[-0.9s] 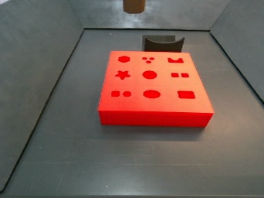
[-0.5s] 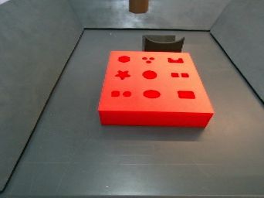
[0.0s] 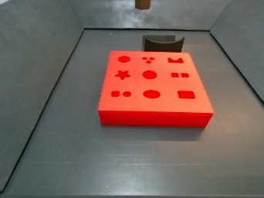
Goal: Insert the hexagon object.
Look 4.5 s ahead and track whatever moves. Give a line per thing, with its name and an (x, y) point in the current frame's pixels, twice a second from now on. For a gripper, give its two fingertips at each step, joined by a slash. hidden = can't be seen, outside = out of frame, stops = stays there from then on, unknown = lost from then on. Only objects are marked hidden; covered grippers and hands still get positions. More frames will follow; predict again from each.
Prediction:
brown hexagonal peg: (143, 2) (139, 8) (136, 19) (127, 30) (125, 36) (123, 40) (122, 41) (122, 45) (122, 50) (121, 56)
gripper: outside outside (143, 11)/(129, 13) (134, 26)/(120, 27) (130, 30)/(116, 32) (130, 34)/(116, 36) (129, 34)/(115, 36) (129, 34)/(116, 37) (133, 39)/(120, 41) (128, 50)/(115, 52)

